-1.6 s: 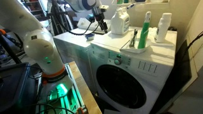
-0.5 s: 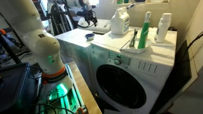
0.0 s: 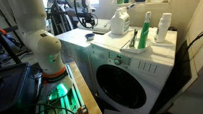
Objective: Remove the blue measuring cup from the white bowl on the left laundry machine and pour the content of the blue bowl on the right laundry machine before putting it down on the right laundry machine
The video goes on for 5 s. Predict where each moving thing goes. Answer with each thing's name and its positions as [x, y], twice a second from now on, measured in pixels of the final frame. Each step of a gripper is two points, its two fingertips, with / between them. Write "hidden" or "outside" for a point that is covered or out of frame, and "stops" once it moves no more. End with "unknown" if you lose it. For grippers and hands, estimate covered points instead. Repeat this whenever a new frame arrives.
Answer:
blue measuring cup: [90, 36] [90, 36] [90, 36] [90, 36] [90, 36] [90, 36] [90, 36] [89, 35] [89, 35] [90, 33] [93, 31]
gripper: [93, 29]/[86, 28] [89, 31]/[83, 30] [88, 34]/[85, 33] [91, 34]/[88, 33] [90, 35]/[88, 34] [91, 36]/[89, 35] [90, 36]/[89, 36] [90, 37]/[89, 36] [90, 36]/[90, 36] [92, 32]/[92, 32] [96, 30]/[96, 30]

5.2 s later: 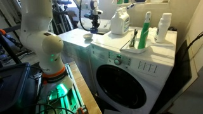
blue measuring cup: [94, 31] [96, 31] [98, 32] [105, 29] [114, 27] [119, 27] [120, 28] [118, 30] [119, 29] [120, 29] [122, 28]
gripper: [96, 30]/[96, 30] [99, 31]/[99, 31] [99, 33]/[99, 33] [107, 28]/[107, 28] [114, 23]/[114, 23] [120, 23]/[120, 24] [119, 22]/[119, 23] [117, 24]/[117, 24] [118, 24]/[118, 24] [118, 23]/[118, 23] [120, 23]/[120, 23]

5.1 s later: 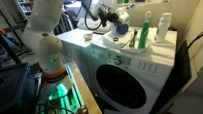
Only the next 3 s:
blue measuring cup: [122, 28] [118, 30] [114, 31] [116, 31] [121, 30] [124, 33] [124, 36]
gripper: [121, 23]/[121, 23] [119, 25]/[119, 25] [114, 29]/[114, 29] [115, 28]/[115, 28] [119, 28]/[119, 28] [121, 32]/[121, 32] [122, 32]/[126, 31]

